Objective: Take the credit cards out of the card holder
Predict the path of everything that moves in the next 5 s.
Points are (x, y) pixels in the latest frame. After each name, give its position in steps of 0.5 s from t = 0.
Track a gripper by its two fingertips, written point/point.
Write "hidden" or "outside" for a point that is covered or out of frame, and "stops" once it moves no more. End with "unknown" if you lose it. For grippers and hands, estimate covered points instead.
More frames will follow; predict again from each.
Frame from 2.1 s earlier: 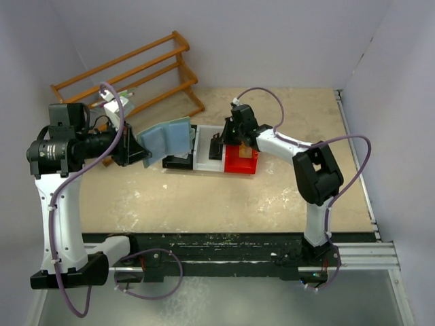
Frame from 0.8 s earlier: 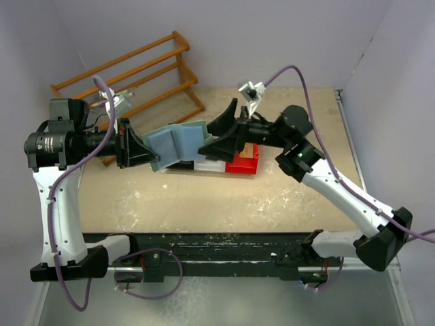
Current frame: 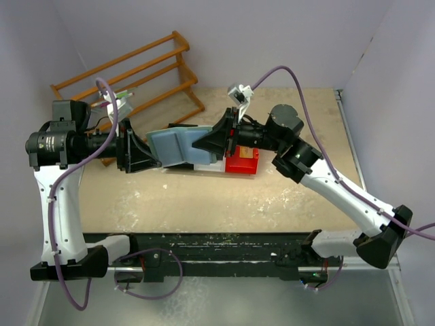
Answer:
green card holder with blue sleeves: (181, 146) (181, 148) (179, 149) (176, 153) (173, 153) (172, 154) (177, 155) (180, 153) (180, 152) (178, 151) (177, 147)
robot's left gripper: (159, 156)/(162, 163) (160, 158)/(160, 160) (159, 153)/(161, 156) (160, 154)/(161, 155) (160, 153)/(161, 154) (161, 152)/(162, 155) (163, 161)/(163, 165) (163, 161)/(163, 163) (162, 156)/(163, 160) (162, 155)/(162, 155) (162, 153)/(162, 153)
robot's right gripper: (192, 141)/(192, 141) (192, 143)/(192, 143) (188, 144)/(188, 144) (183, 153)/(186, 143) (162, 165)/(171, 151) (163, 155)/(168, 149) (170, 157)/(174, 151) (176, 152)/(181, 146) (175, 153)/(179, 147) (171, 156)/(180, 145) (171, 147)/(178, 140)

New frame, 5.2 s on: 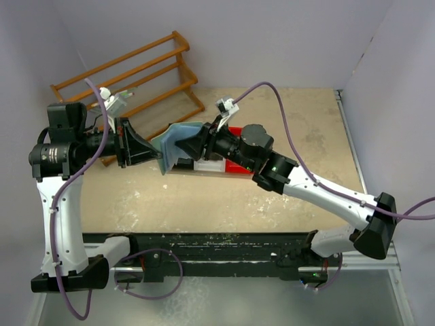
green card holder with blue sleeves: (177, 146) (179, 151) (176, 151) (175, 153) (175, 155) (179, 150) (175, 146) (171, 144) (166, 145) (162, 146) (160, 147)
gold credit card: hidden (182, 151) (180, 152) (179, 155) (179, 158) (183, 151) (179, 148) (174, 145) (170, 146) (165, 146) (161, 146)
robot's left gripper: (163, 154)/(163, 154) (163, 156)/(163, 156) (159, 151)/(163, 158) (151, 147)/(156, 150) (156, 151)/(156, 151) (154, 151)/(163, 162) (150, 145)/(163, 163) (152, 144)/(166, 159) (152, 144)/(166, 158) stops
robot's right gripper: (176, 139)/(185, 134) (185, 141)/(188, 139) (183, 146)/(183, 146) (183, 149)/(183, 149) (183, 152)/(183, 152) (187, 143)/(187, 143) (186, 139)/(186, 139) (177, 137)/(177, 137) (170, 140)/(170, 140) (166, 141)/(166, 141) (164, 141)/(164, 141)

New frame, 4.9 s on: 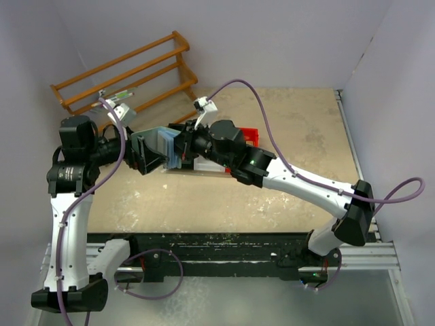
green card holder with blue sleeves: (159, 147) (161, 146) (164, 146) (166, 148) (168, 148) (174, 150) (180, 156) (179, 155) (173, 150) stops
gold credit card: (161, 146) (162, 146) (164, 145) (160, 147) (157, 148) (160, 150) (166, 154) (165, 153) stops
robot's left gripper: (154, 144)/(169, 157) (149, 143)/(166, 154) (146, 143)/(162, 154) (146, 145)/(158, 153) (150, 146)/(154, 149) (163, 149)/(163, 149) (168, 155)/(168, 155) (169, 156)/(169, 156) (158, 148)/(158, 148) (164, 152)/(164, 152) (165, 152)/(165, 152)
robot's right gripper: (164, 141)/(164, 141) (164, 140)/(164, 140) (169, 140)/(169, 140) (171, 142)/(171, 142) (171, 144)/(171, 144) (203, 132)/(210, 129) (213, 132)/(223, 119) (197, 144)/(209, 132) (186, 135)/(191, 128) (165, 159)/(167, 156) (177, 150)/(180, 147)

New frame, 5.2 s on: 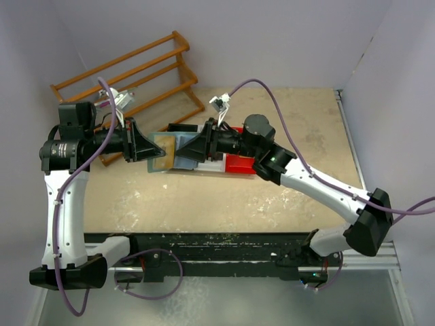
green card holder with blue sleeves: (174, 151) (174, 152) (175, 154) (174, 157) (173, 158) (171, 157) (167, 153) (164, 146) (163, 149) (166, 152) (166, 153)
gold credit card: (164, 151) (164, 152) (165, 154) (167, 157) (174, 159) (181, 159) (196, 155) (220, 144) (246, 142) (245, 148) (244, 152)
robot's left gripper: (165, 152)/(165, 152) (165, 152)/(165, 152) (166, 154)/(166, 154) (167, 156)/(167, 156) (167, 155)/(167, 156) (167, 155)/(167, 155) (165, 153)/(165, 153) (155, 143)/(156, 143) (156, 146)/(156, 146) (159, 149)/(159, 149) (159, 149)/(159, 150)
robot's right gripper: (175, 149)/(178, 147) (170, 148)/(170, 147) (170, 152)/(170, 152) (174, 156)/(174, 156) (181, 158)/(181, 158) (189, 159)/(189, 159) (194, 155)/(194, 155) (228, 139)/(228, 139) (248, 137)/(248, 137) (247, 144)/(247, 144) (245, 145)/(248, 145)

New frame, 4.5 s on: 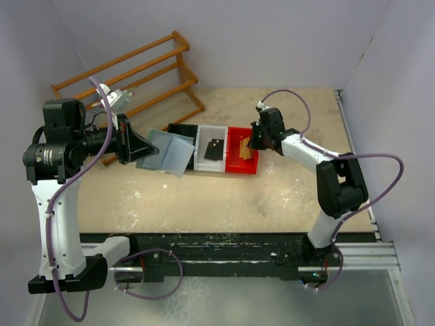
green card holder with blue sleeves: (166, 152) (166, 153) (169, 154) (174, 156) (173, 158) (173, 158) (171, 158) (169, 158) (163, 147) (162, 149) (170, 147)
robot's left gripper: (159, 149)/(159, 149) (159, 149)/(159, 150) (160, 150)/(161, 151) (164, 152)/(164, 152) (164, 154)/(164, 155) (164, 154)/(164, 155) (164, 155)/(164, 155) (165, 156)/(165, 158) (143, 145)/(158, 164) (142, 146)/(156, 160) (155, 156)/(155, 156)
robot's right gripper: (247, 144)/(247, 144) (245, 145)/(248, 145) (229, 125)/(244, 121) (204, 154)/(210, 133) (193, 162)/(198, 139) (182, 167)/(185, 141) (170, 165)/(172, 143) (167, 159)/(167, 159) (157, 138)/(157, 137) (153, 146)/(153, 145) (164, 153)/(170, 147)

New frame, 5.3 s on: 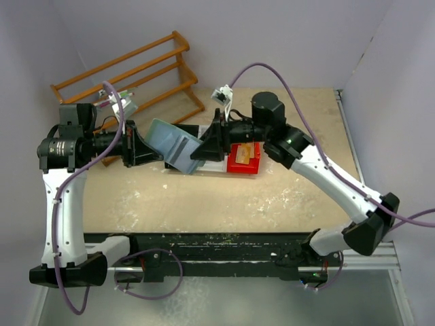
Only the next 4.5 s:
robot's right gripper: (188, 155)/(191, 147) (202, 158)/(205, 146) (200, 154)/(203, 143) (195, 156)/(198, 143) (188, 144)/(195, 138) (203, 171)/(202, 160) (194, 163)/(194, 158) (192, 156)/(191, 149) (190, 153)/(189, 140) (171, 150)/(171, 143)

